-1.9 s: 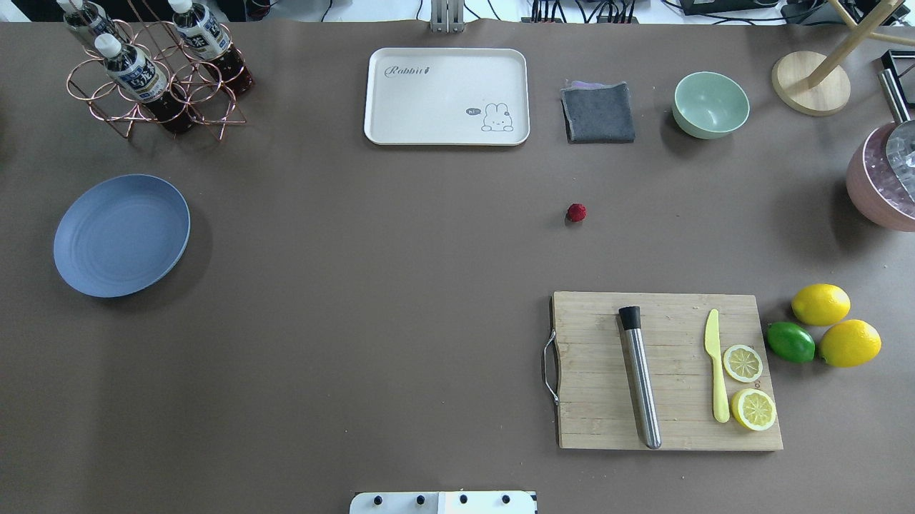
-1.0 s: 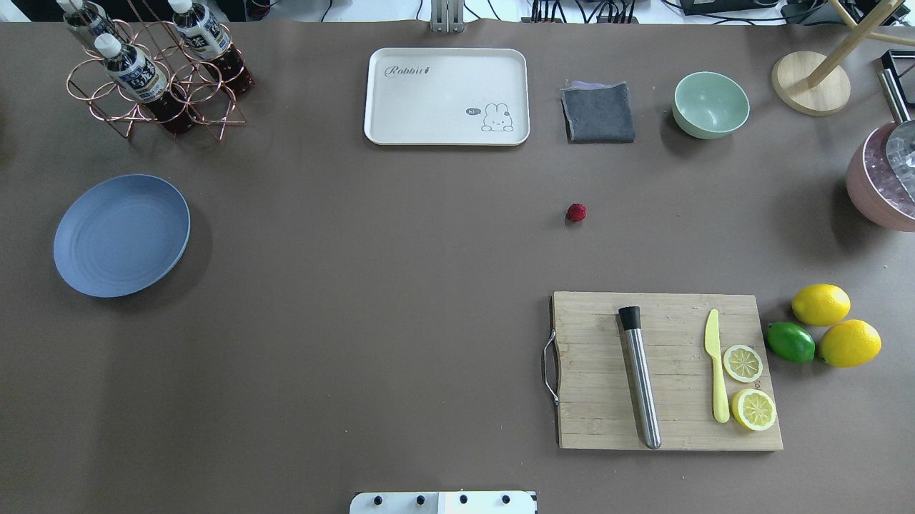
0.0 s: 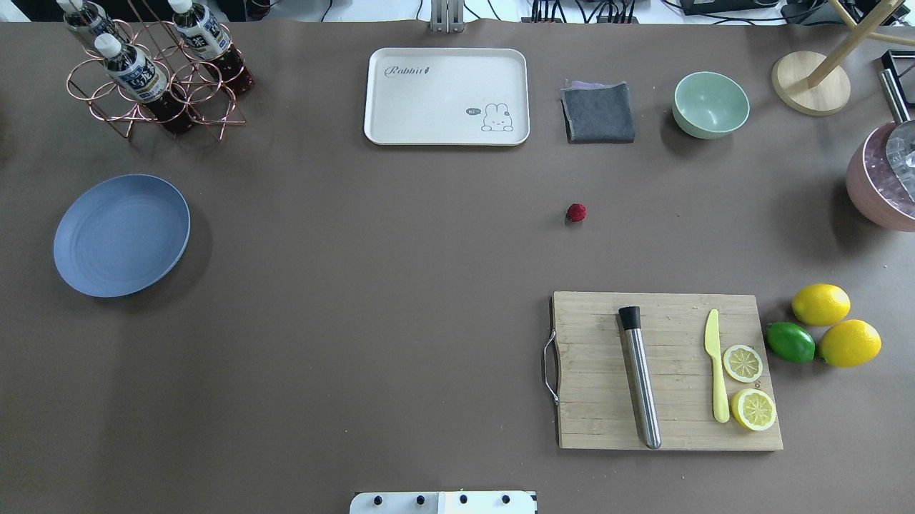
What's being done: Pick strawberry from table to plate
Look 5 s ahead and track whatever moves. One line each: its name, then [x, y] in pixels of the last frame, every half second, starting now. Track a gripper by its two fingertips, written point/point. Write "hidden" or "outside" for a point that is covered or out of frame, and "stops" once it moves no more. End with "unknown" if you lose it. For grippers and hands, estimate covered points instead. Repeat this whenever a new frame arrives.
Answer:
blue plate: [122, 236] [122, 236] [122, 236] [122, 236] [122, 236] [122, 236] [122, 236] [122, 236] [122, 236] [134, 231] [156, 223]
left gripper: outside outside outside outside outside outside outside [69, 216]/[65, 222] [72, 220]/[68, 224] [83, 219]/[81, 223] [102, 215]/[99, 220]
right gripper: outside outside outside outside outside [837, 192]/[838, 182] [765, 203]/[766, 192] [724, 209]/[726, 198] stops

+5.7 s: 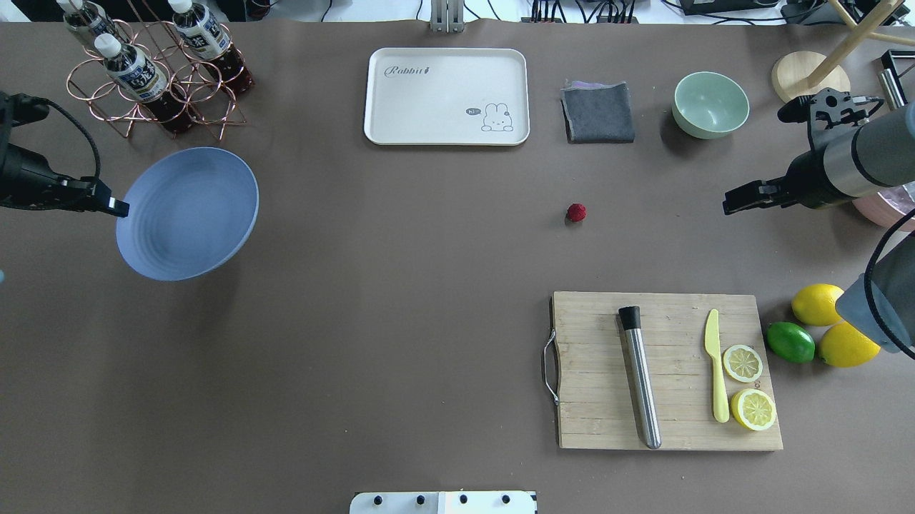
blue plate: [187, 213] [313, 231] [428, 248] [441, 257] stops
left gripper: [127, 208]/[124, 214] [254, 223]/[251, 230] [370, 238]/[367, 245] [386, 242]/[383, 249] [384, 233]/[382, 245] [354, 206]/[353, 224] [128, 167]/[125, 182] outside outside outside outside
right gripper: [725, 211]/[726, 200] [722, 212]/[723, 201] [719, 213]/[720, 201] [716, 215]/[718, 203] [698, 219]/[699, 207] [649, 227]/[652, 215] [578, 238]/[593, 223] [559, 222]/[599, 216] [556, 210]/[603, 208] [557, 210]/[596, 208] [560, 214]/[588, 212]

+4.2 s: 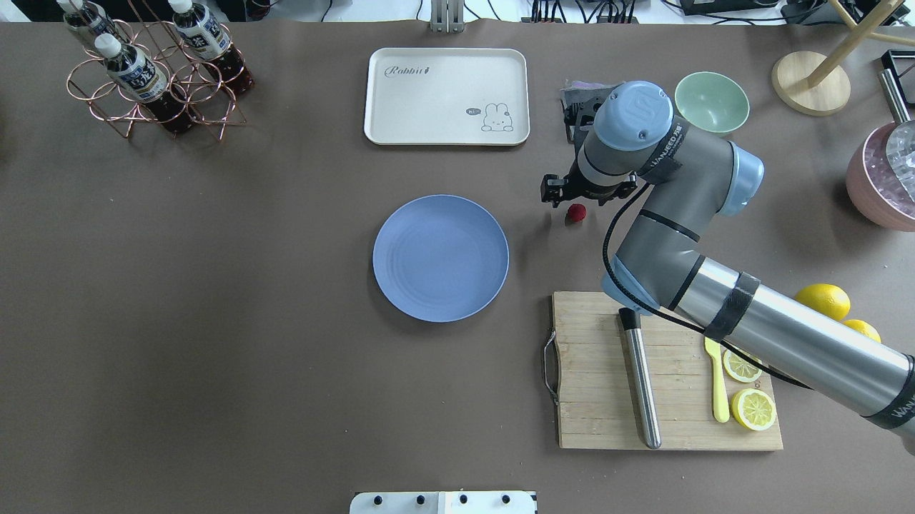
red strawberry: [576, 213] [575, 213] [574, 213] [538, 218] [515, 221] hidden hidden hidden hidden hidden [445, 258]
right gripper: [555, 207]/[600, 206] [558, 212]/[593, 210] [561, 216]/[585, 214] [526, 221]/[548, 220] [476, 238]/[497, 240] [439, 256]/[459, 260] [437, 256]/[457, 260] [435, 256]/[456, 261] [436, 242]/[467, 248] [438, 221]/[482, 227] [524, 180]/[579, 183]

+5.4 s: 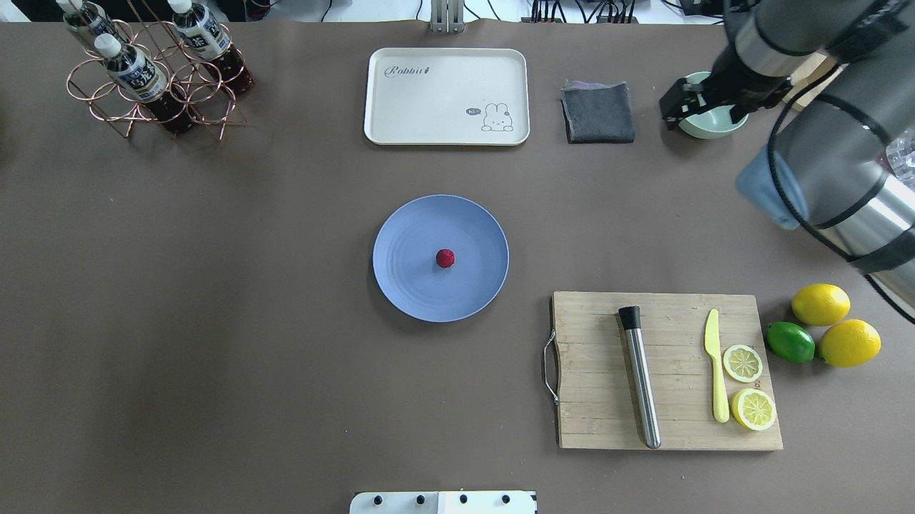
right gripper: [672, 127]/[735, 123] [788, 121]/[851, 109] outside outside outside outside outside outside outside outside outside

